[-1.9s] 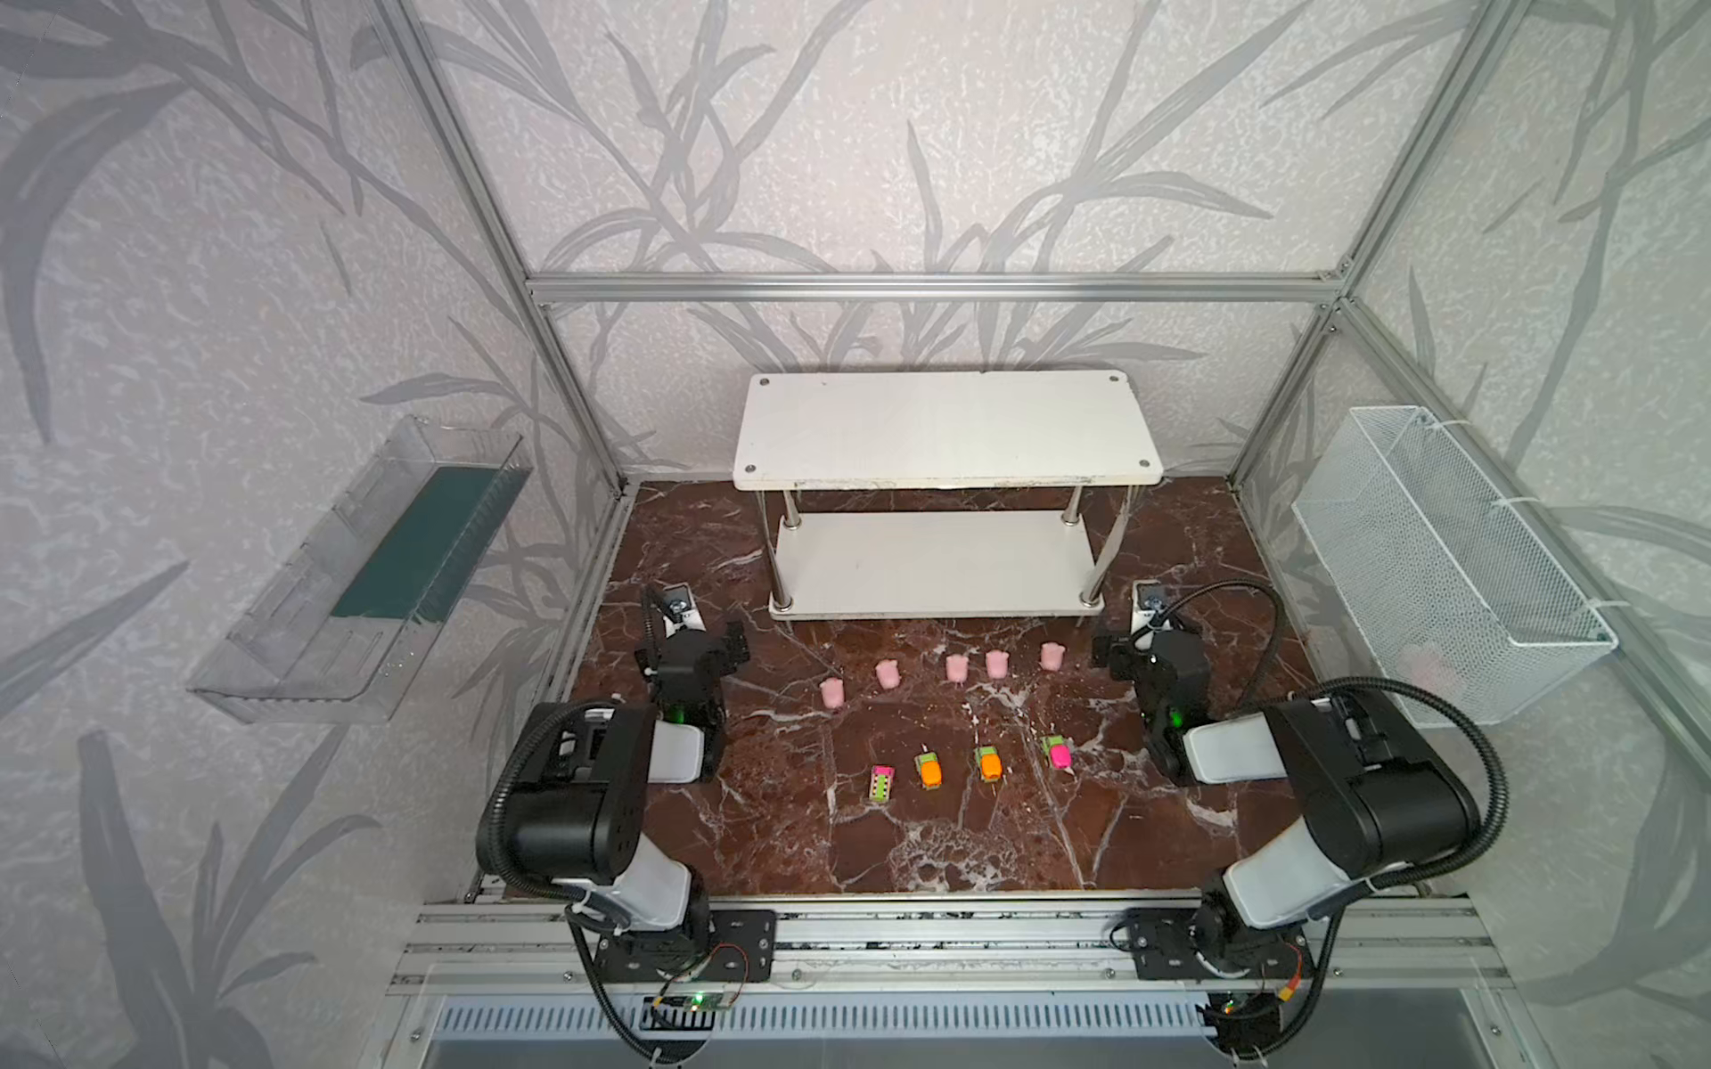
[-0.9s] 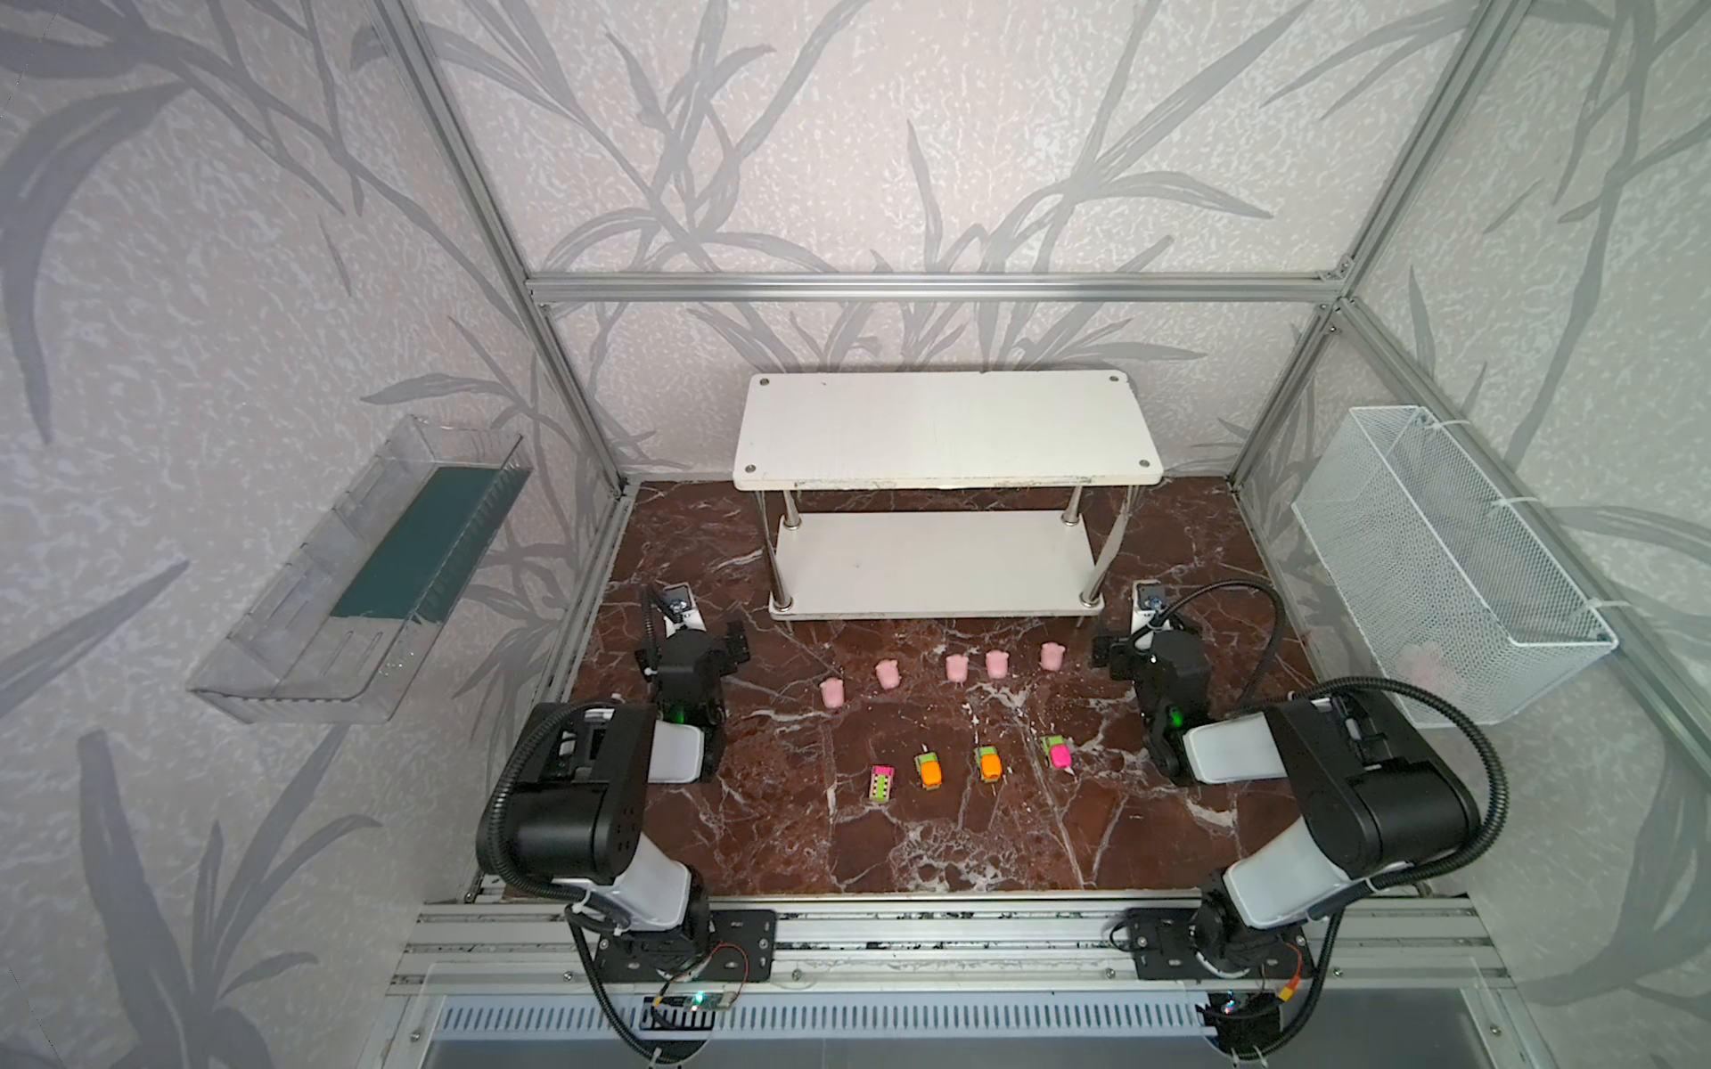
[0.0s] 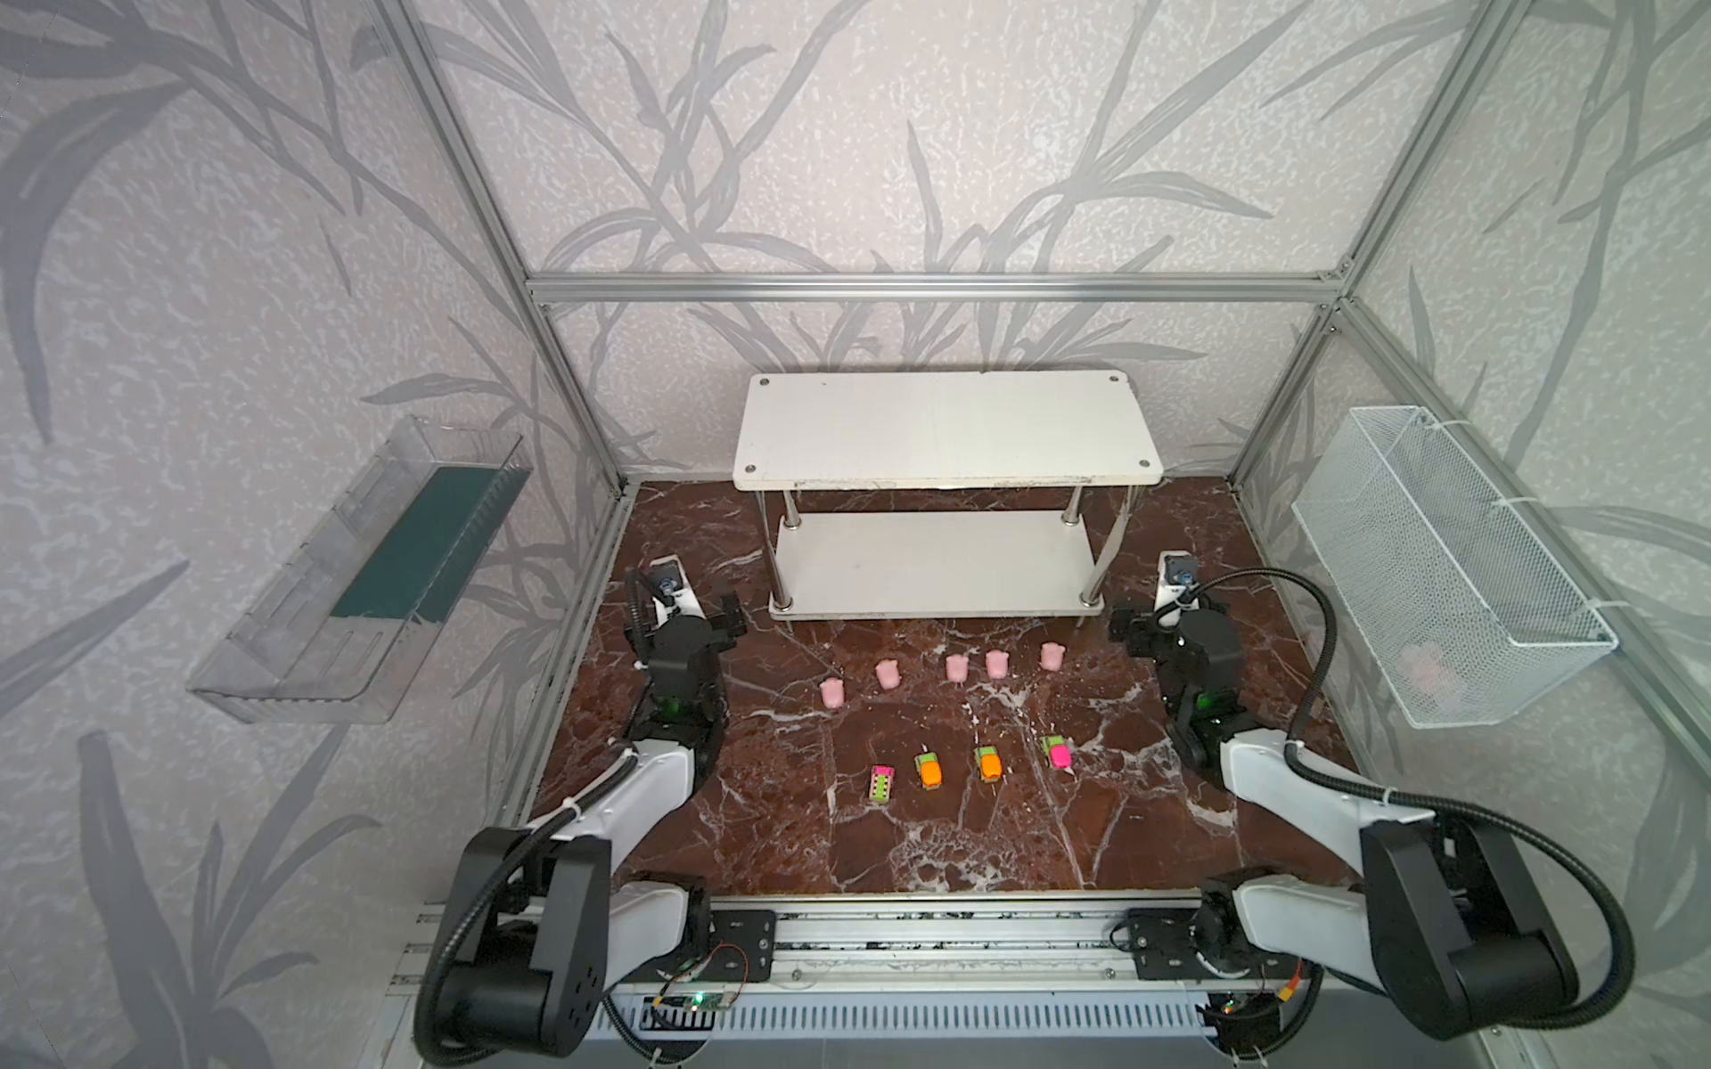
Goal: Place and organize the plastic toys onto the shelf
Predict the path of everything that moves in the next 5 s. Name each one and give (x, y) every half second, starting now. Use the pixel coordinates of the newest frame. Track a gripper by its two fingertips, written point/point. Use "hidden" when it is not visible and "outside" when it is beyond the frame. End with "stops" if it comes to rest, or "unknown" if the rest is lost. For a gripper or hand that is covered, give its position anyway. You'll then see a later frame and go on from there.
left gripper: (660, 639)/(732, 625) (660, 655)/(732, 631) (673, 673)/(744, 649) (685, 692)/(755, 668) (693, 703)/(762, 679) stops
right gripper: (1123, 631)/(1195, 636) (1136, 657)/(1208, 668) (1096, 667)/(1163, 668) (1056, 676)/(1118, 668) (1032, 678)/(1090, 664) (1030, 672)/(1084, 655) (1029, 668)/(1079, 647) (1033, 666)/(1072, 646) (1038, 662)/(1064, 649) (1048, 656)/(1070, 645) (1057, 633)/(1078, 623)

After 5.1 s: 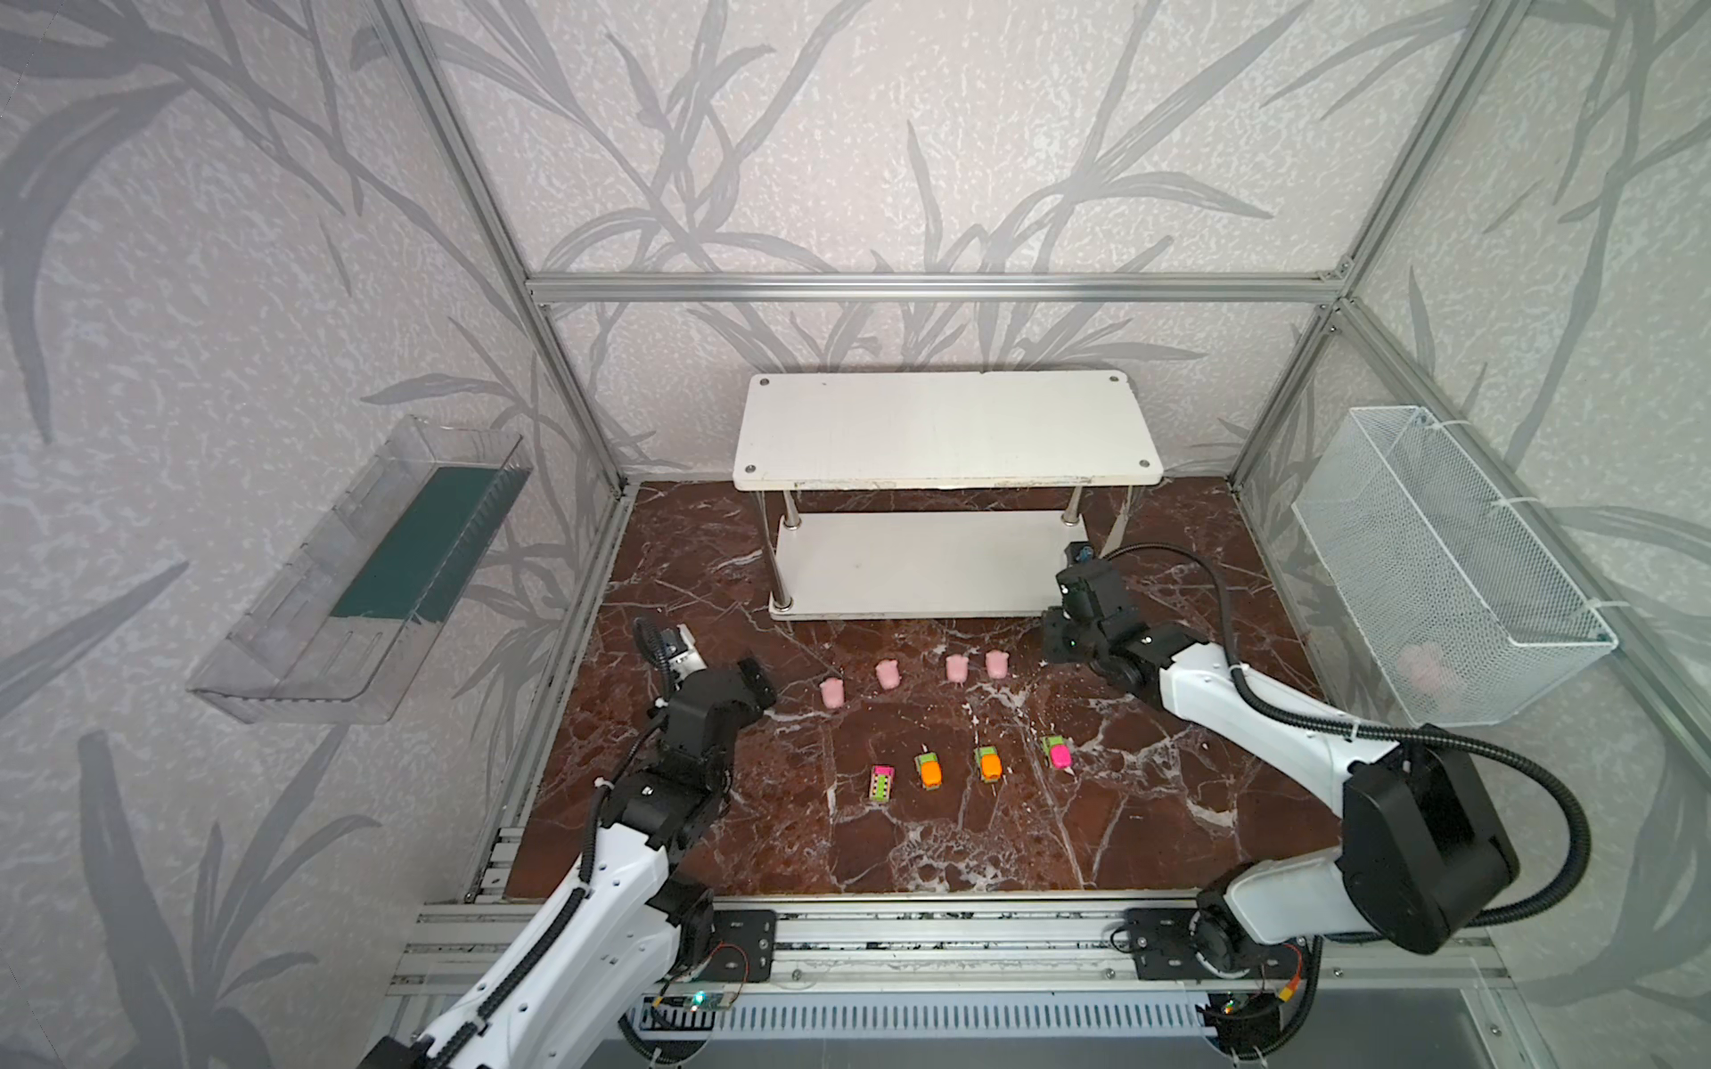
right gripper: (1059, 628)/(1080, 617) (1040, 596)/(1061, 585) (1043, 580)/(1064, 569) (1040, 575)/(1061, 564) (1033, 571)/(1054, 560) (1031, 569)/(1060, 557) (1033, 569)/(1076, 555) (1043, 577)/(1099, 567) (1032, 628)/(1094, 622) (993, 678)/(1052, 666) (983, 677)/(1036, 660)

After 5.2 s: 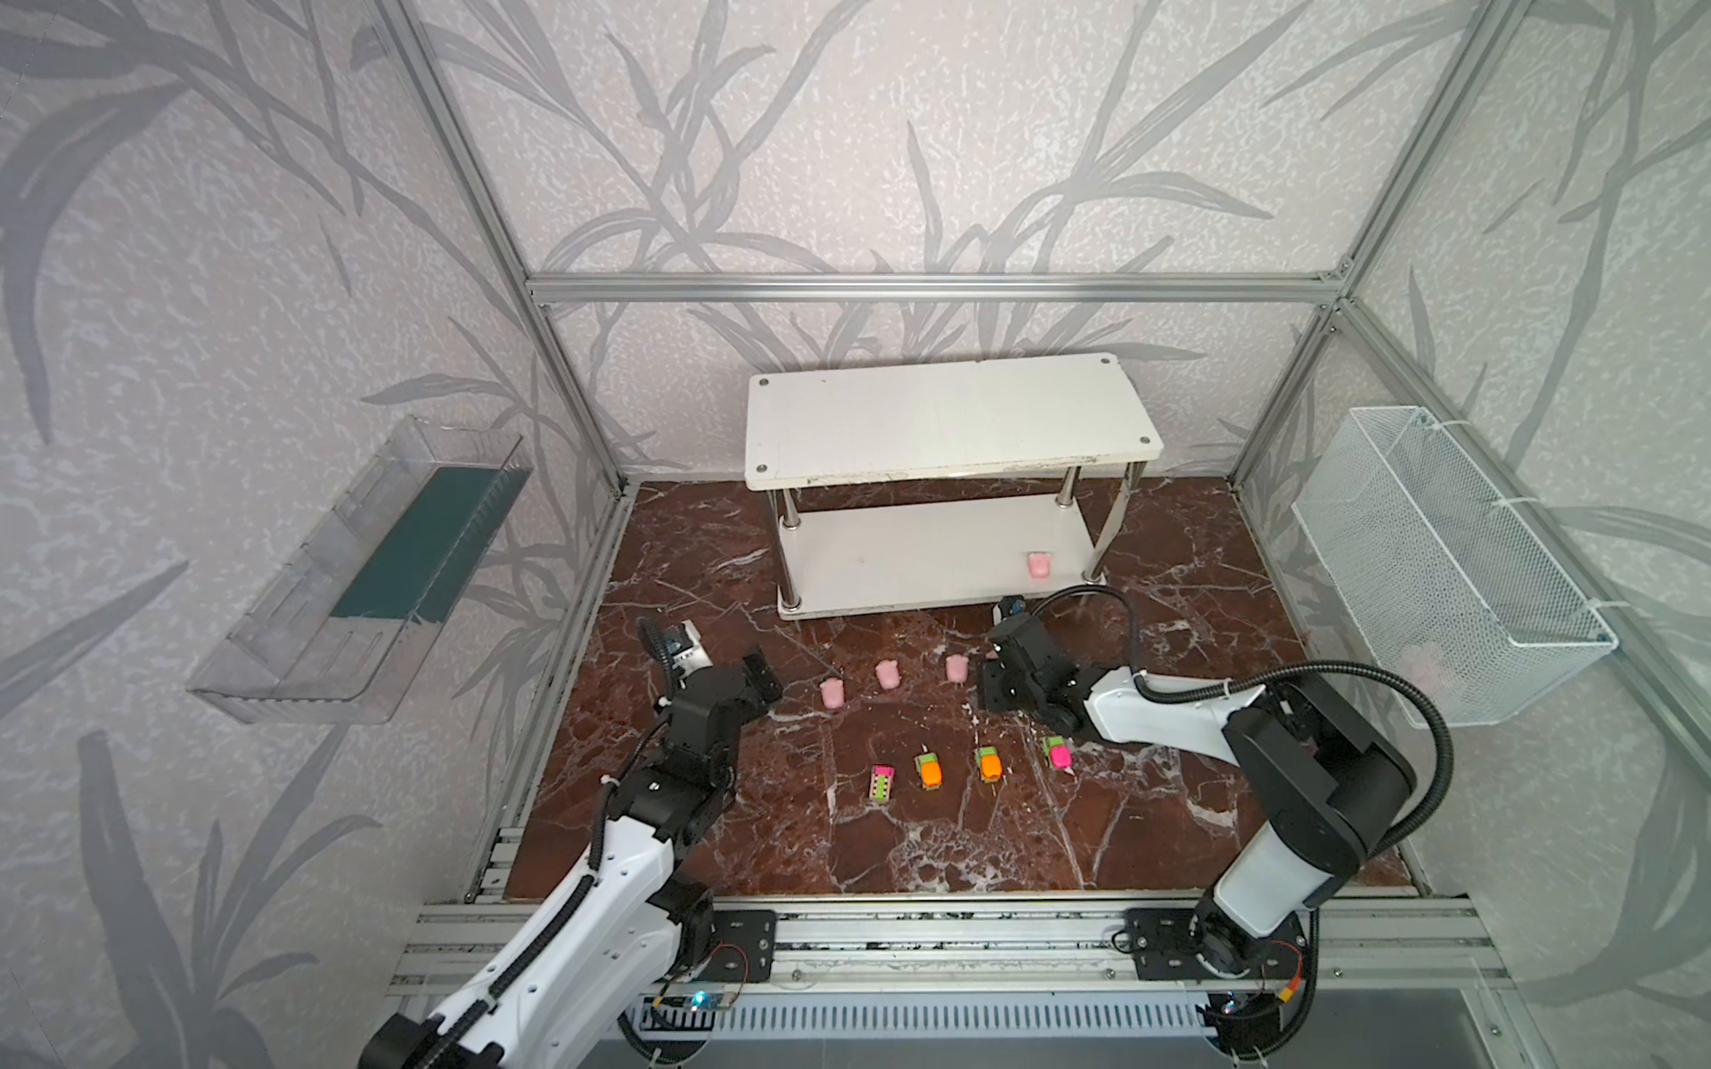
right gripper: (979, 676)/(1029, 657) (982, 673)/(1020, 656) (985, 669)/(1012, 656) (992, 644)/(1013, 633) (999, 597)/(1020, 586) (995, 581)/(1017, 570) (990, 576)/(1012, 565) (987, 573)/(1008, 563) (984, 572)/(1005, 561) (981, 575)/(1019, 559) (990, 604)/(1042, 589)

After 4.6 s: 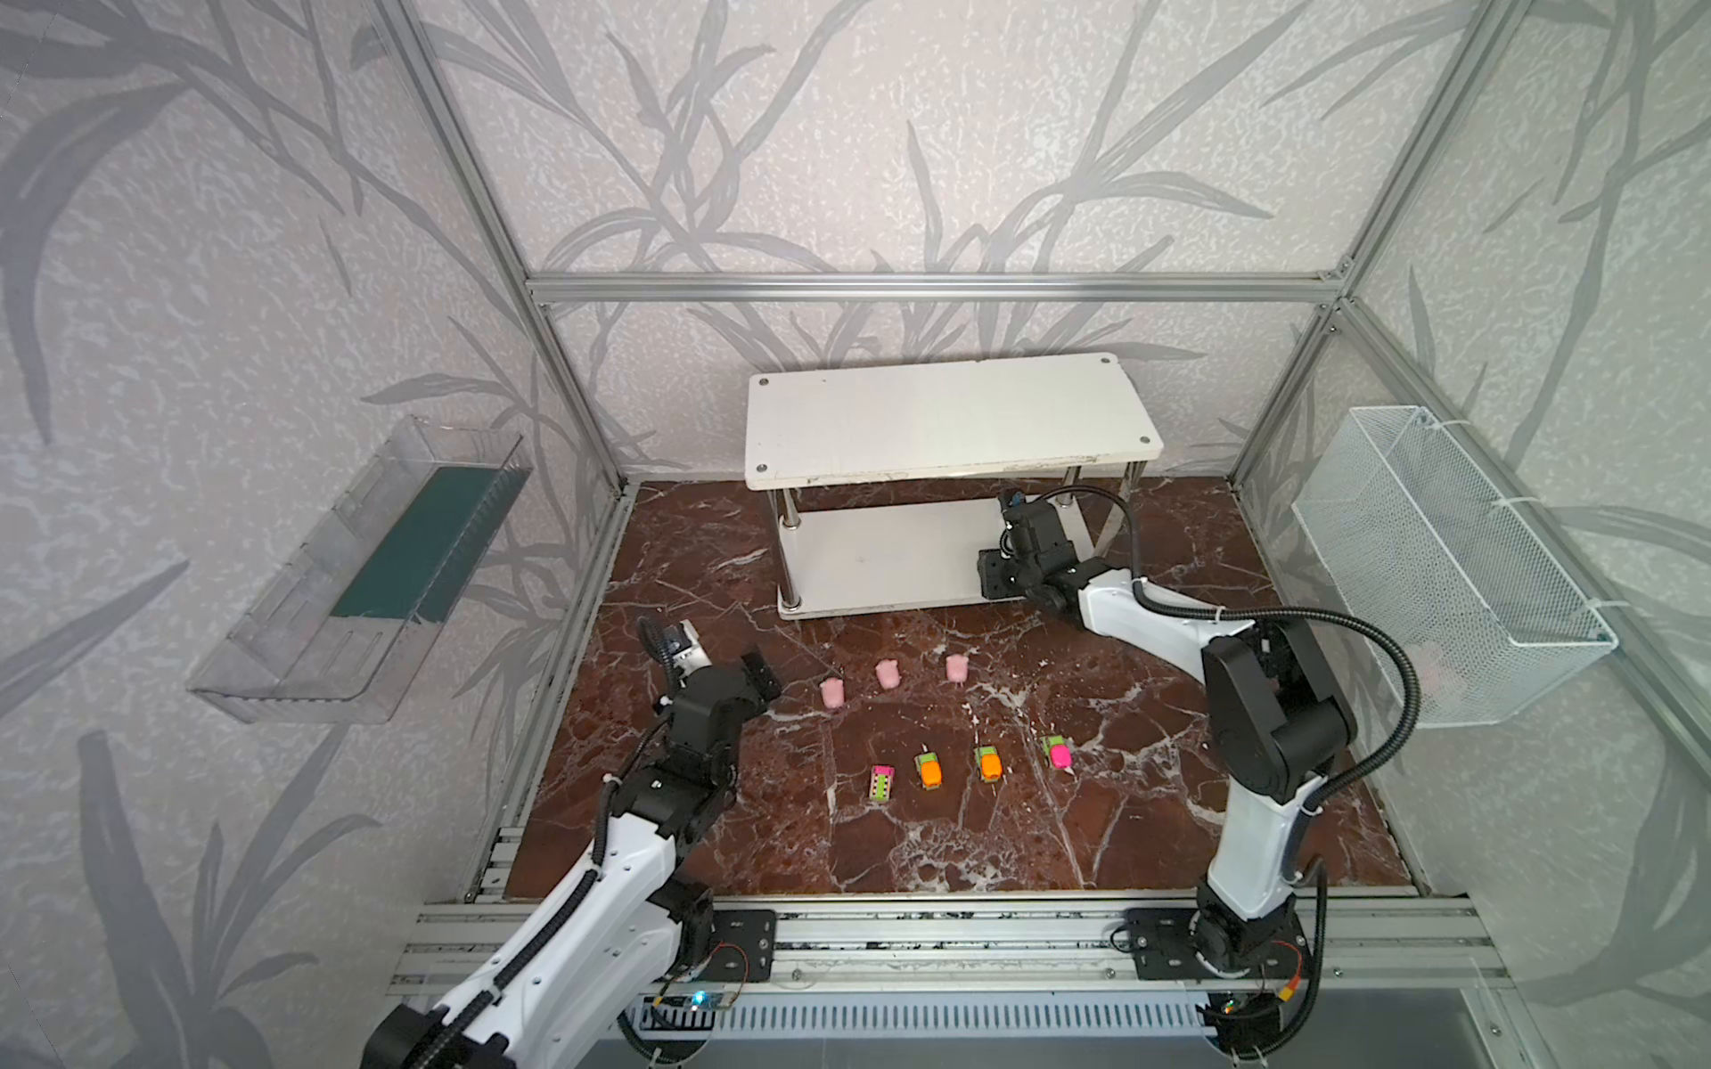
right gripper: (981, 575)/(1024, 556) (993, 615)/(1048, 601) (978, 663)/(1039, 652) (948, 690)/(1005, 673) (944, 682)/(990, 663) (945, 678)/(979, 663) (946, 674)/(969, 663) (950, 640)/(972, 629) (954, 603)/(975, 592) (944, 590)/(965, 580) (944, 588)/(965, 577)

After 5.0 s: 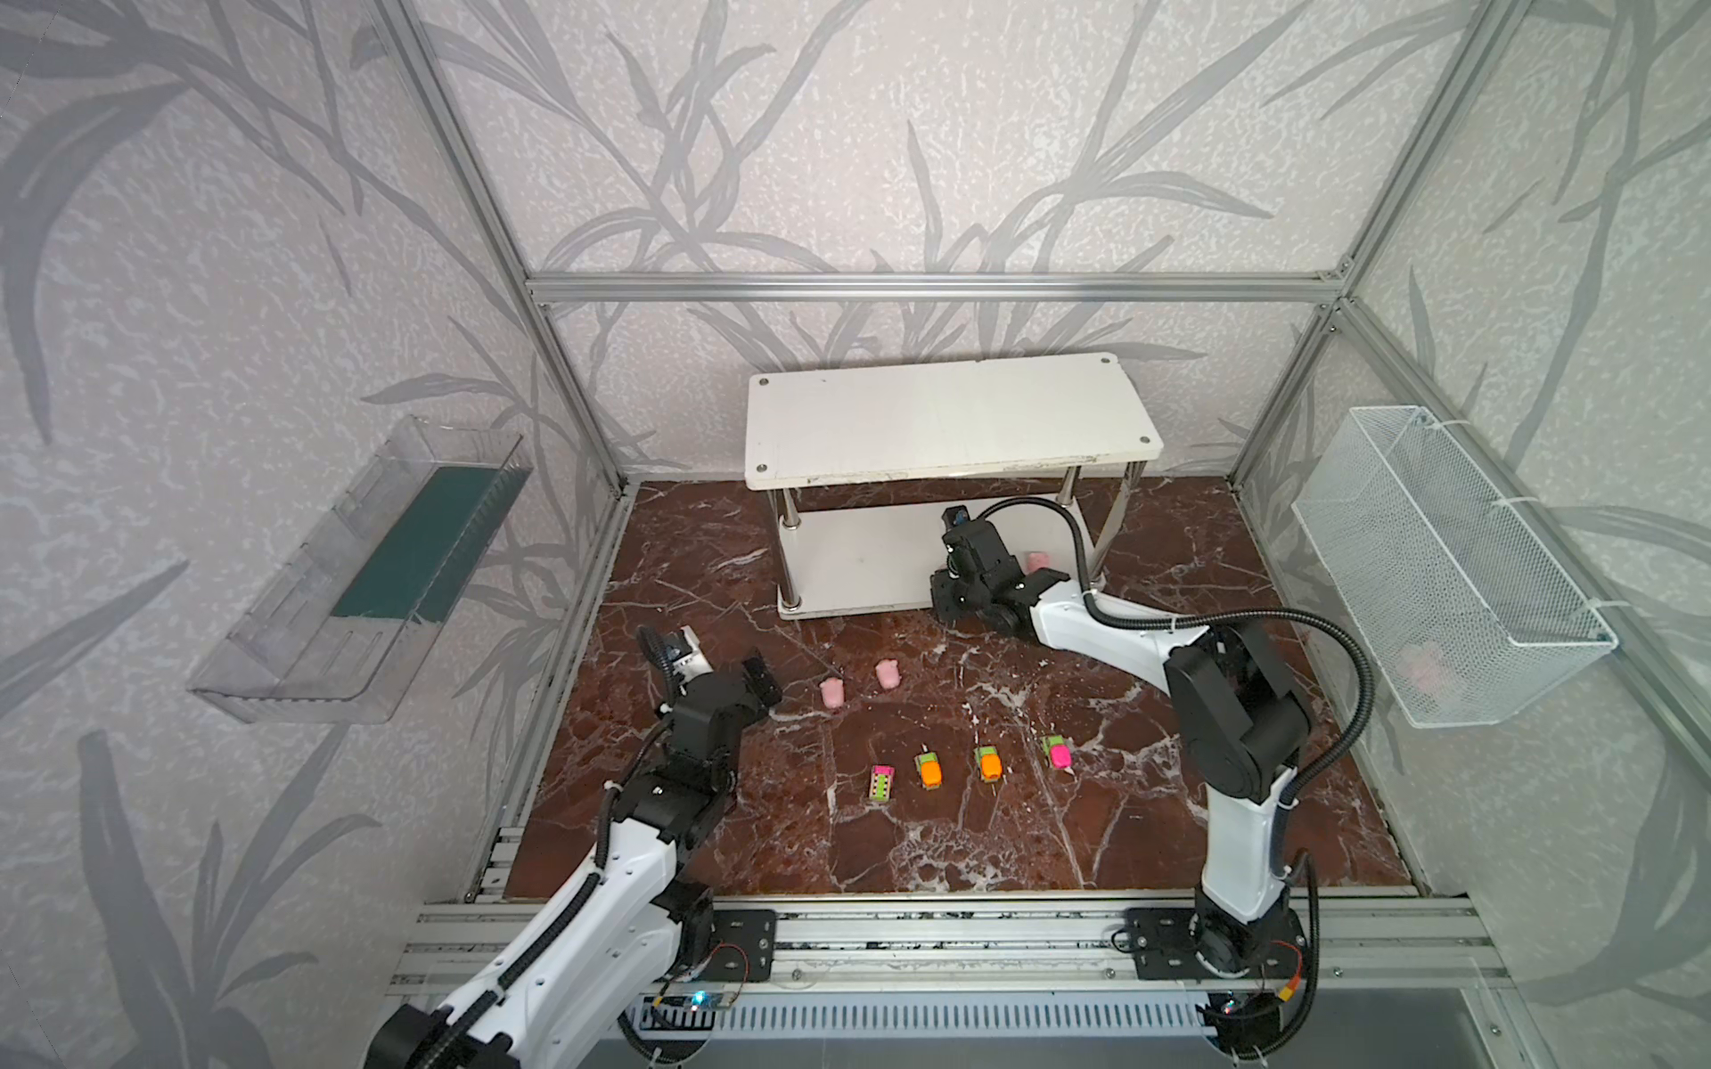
left gripper: (700, 708)/(770, 684) (700, 708)/(770, 684) (700, 708)/(770, 684) (700, 708)/(770, 684) (700, 708)/(770, 684) (716, 707)/(784, 687) (767, 701)/(831, 691) (804, 690)/(860, 695) (811, 681)/(862, 702) stops
right gripper: (944, 588)/(965, 577) (942, 584)/(963, 573) (940, 580)/(961, 569) (937, 579)/(965, 564) (941, 574)/(985, 555) (968, 598)/(1025, 584) (1008, 643)/(1073, 636) (1030, 668)/(1097, 663) (1040, 673)/(1107, 669) stops

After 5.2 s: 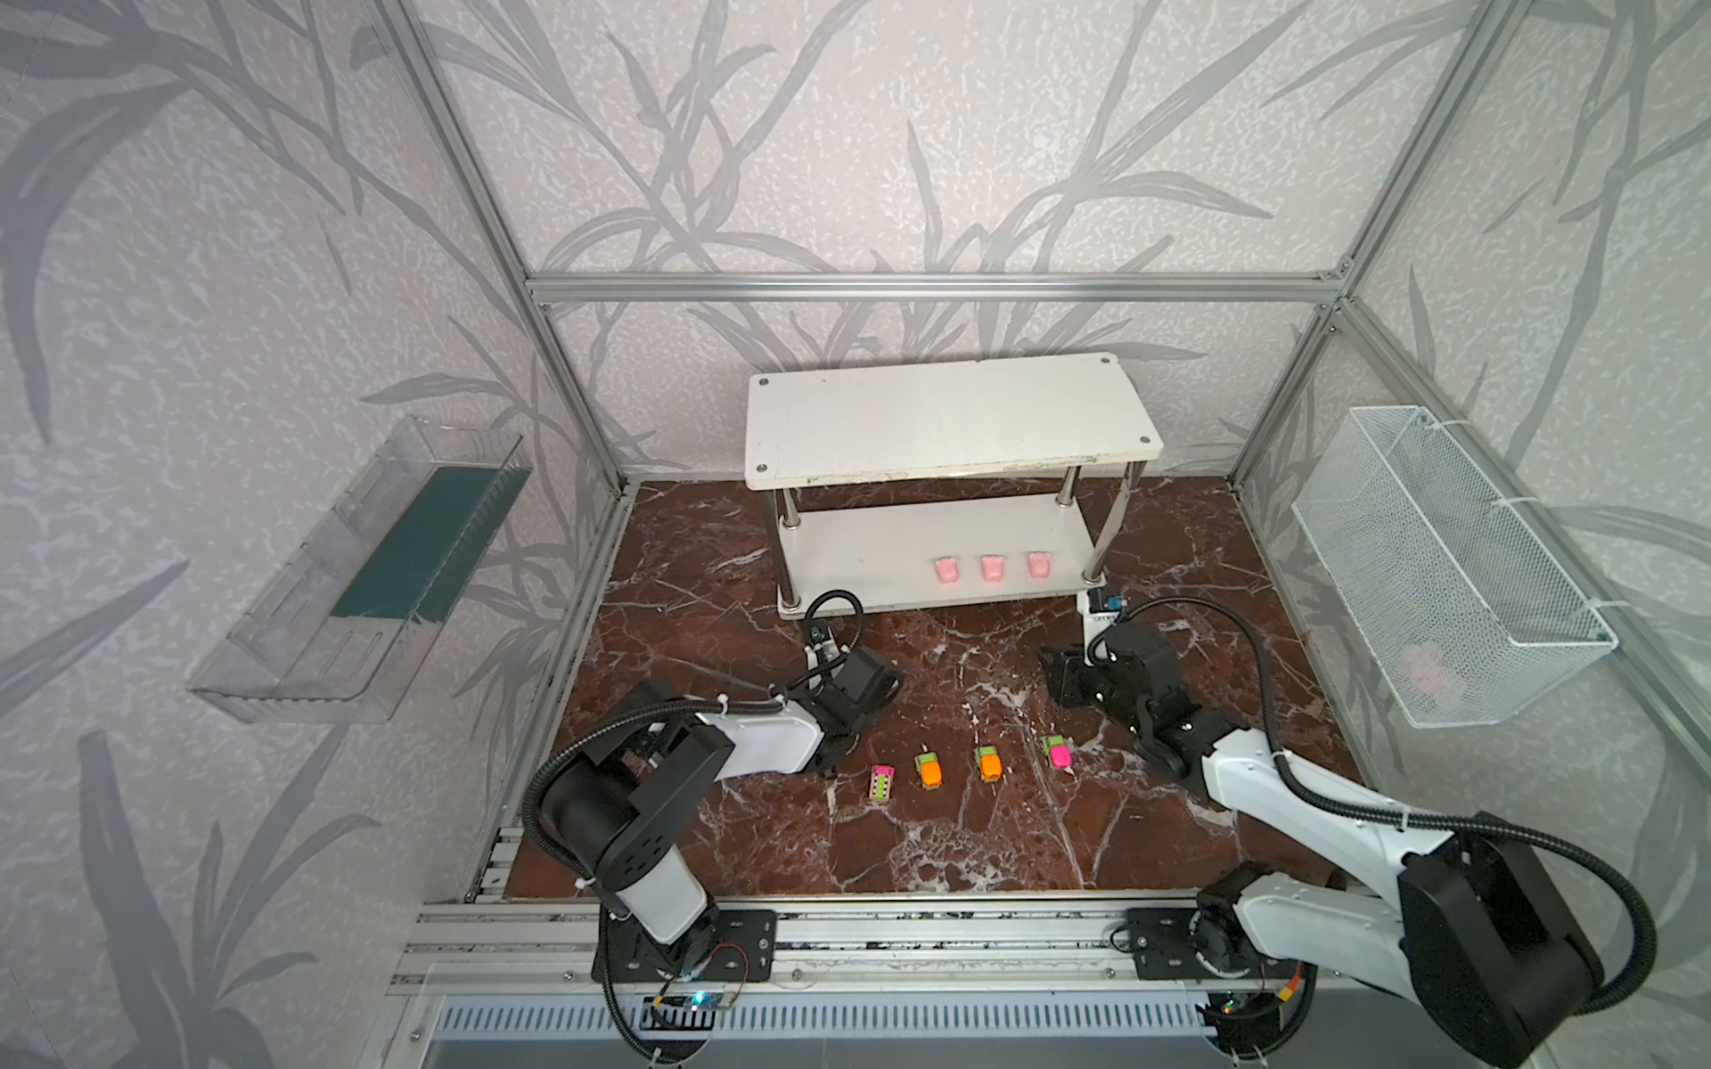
left gripper: (824, 687)/(845, 698) (829, 676)/(850, 687) (847, 625)/(869, 636) (882, 597)/(904, 608) (889, 591)/(911, 602) (886, 583)/(907, 593) (882, 576)/(909, 589) (876, 575)/(914, 591) (869, 575)/(918, 593) (858, 604)/(914, 618) (842, 668)/(903, 672)

